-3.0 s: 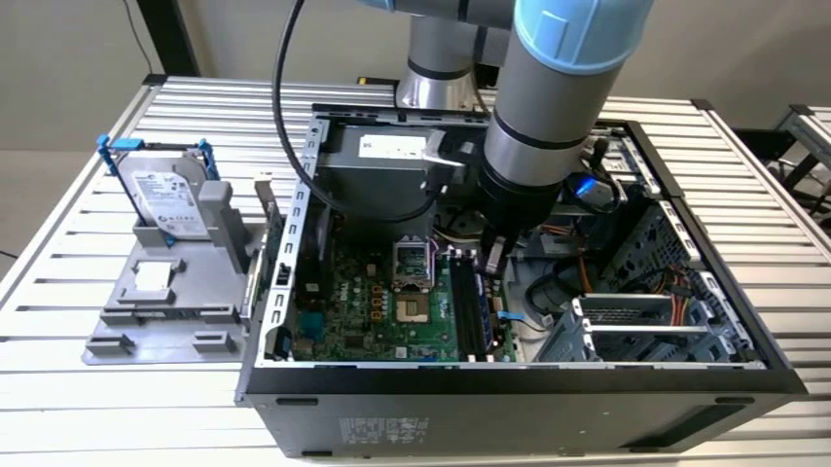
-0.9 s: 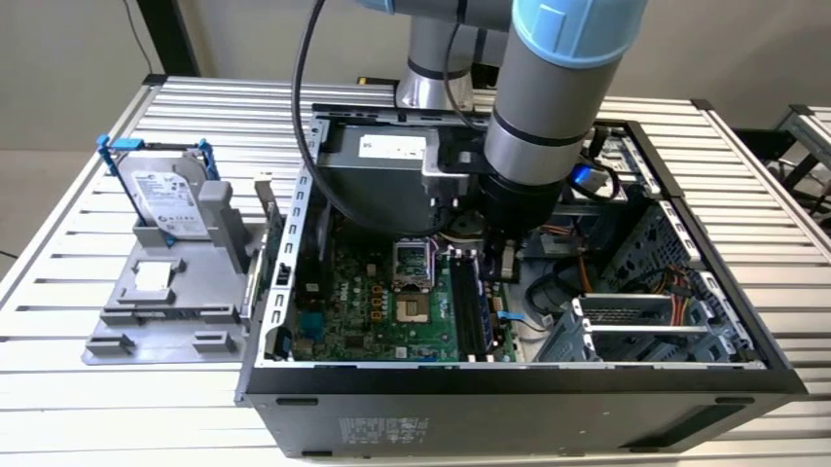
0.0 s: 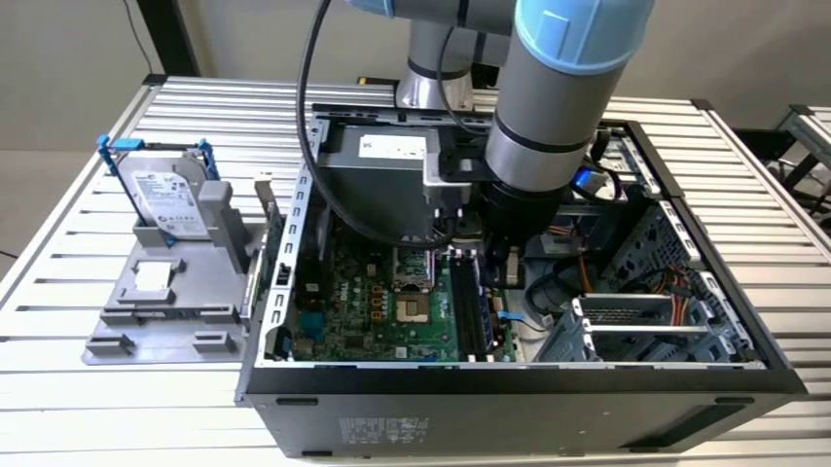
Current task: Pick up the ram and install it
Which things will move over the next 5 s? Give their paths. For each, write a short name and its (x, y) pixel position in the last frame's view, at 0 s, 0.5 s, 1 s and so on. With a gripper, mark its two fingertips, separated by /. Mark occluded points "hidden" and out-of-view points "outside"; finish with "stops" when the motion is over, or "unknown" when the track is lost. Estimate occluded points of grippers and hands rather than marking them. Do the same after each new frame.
gripper: (488, 281)/(488, 281) (488, 284)/(488, 284) (489, 285)/(489, 285) (488, 287)/(488, 287) (487, 291)/(487, 291) (485, 295)/(485, 295) (485, 295)/(485, 295) (489, 285)/(489, 285) (493, 273)/(493, 273) (498, 261)/(498, 261) (502, 251)/(502, 251)

